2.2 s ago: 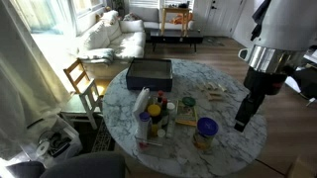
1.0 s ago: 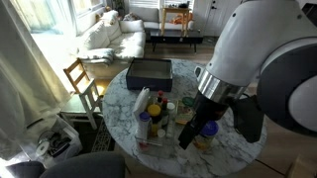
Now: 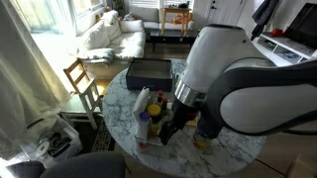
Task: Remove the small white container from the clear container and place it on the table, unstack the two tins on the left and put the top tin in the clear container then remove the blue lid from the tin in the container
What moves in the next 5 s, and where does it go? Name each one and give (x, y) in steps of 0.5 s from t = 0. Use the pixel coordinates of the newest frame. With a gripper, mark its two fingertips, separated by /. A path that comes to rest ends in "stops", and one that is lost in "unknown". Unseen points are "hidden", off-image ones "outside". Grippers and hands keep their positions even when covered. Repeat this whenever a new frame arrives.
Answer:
small white container: (161, 137) (161, 137) (161, 137) (161, 137) (161, 137) (161, 137) (160, 129) (169, 102) (177, 85) (189, 82) (210, 88)
gripper: (180, 128)/(165, 142) (171, 123)/(158, 137) (165, 126)/(155, 136) (165, 125)/(155, 135) (166, 127)/(157, 136) (164, 131)/(159, 136) (162, 124)/(157, 129) (170, 88)/(164, 94) (179, 77)/(174, 82) (190, 72)/(184, 77) (217, 78)/(211, 81)

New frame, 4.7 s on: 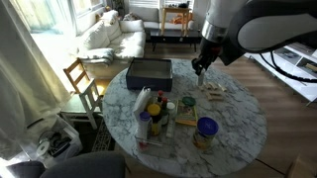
small white container: (201, 78) (218, 96) (217, 107) (214, 113) (214, 114) (214, 114) (214, 114) (214, 114) hidden hidden hidden
gripper: (204, 70)/(199, 74) (223, 89)/(217, 92) (221, 102)/(215, 104) (219, 110)/(213, 110) (218, 112)/(210, 112) (220, 106)/(204, 107) (215, 113)/(198, 115) (216, 118)/(200, 121) (215, 121)/(198, 124) (216, 125)/(200, 129) (216, 125)/(199, 130)

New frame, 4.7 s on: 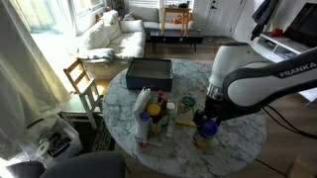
blue lid: (207, 127) (208, 126) (209, 126) (211, 126) (214, 126) (216, 127) (215, 127) (215, 127) stops
tin with silver top: (205, 132) (206, 132) (206, 132) (208, 131) (211, 132) (213, 132) (213, 132) (213, 132) (212, 132) stops
open yellow tin: (203, 140) (203, 140) (203, 140) (204, 139) (207, 140) (209, 140) stops
gripper: (216, 125)/(199, 130) (216, 125)/(200, 130) (218, 126)/(201, 131) (219, 125)/(202, 130) (223, 125)/(206, 131) (229, 127)/(212, 134) (229, 127)/(212, 135) (225, 127)/(209, 134) (223, 126)/(206, 132) stops

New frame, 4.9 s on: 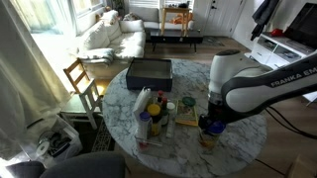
blue lid: (215, 126) (203, 120) (190, 114) (178, 111) (170, 119) (165, 125) (164, 127) (163, 127) (162, 124) (162, 124) (164, 121)
tin with silver top: (212, 131) (200, 125) (188, 120) (177, 117) (168, 124) (164, 130) (163, 132) (162, 135) (161, 137) stops
gripper: (222, 127)/(206, 133) (220, 121)/(204, 127) (208, 107)/(194, 117) (183, 110)/(172, 124) (173, 117)/(164, 131) (171, 121)/(163, 137) (170, 124)/(162, 140) (170, 123)/(162, 140) (169, 122)/(161, 138) (168, 119)/(160, 135) (169, 117)/(160, 133)

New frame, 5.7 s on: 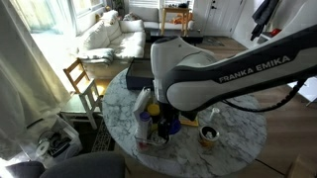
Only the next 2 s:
blue lid: (170, 126) (167, 123) (173, 108) (196, 90) (218, 78)
gripper: (176, 122)/(167, 138) (172, 119)/(163, 136) (178, 107)/(168, 121) (201, 90)/(192, 101) (220, 80)/(214, 89)

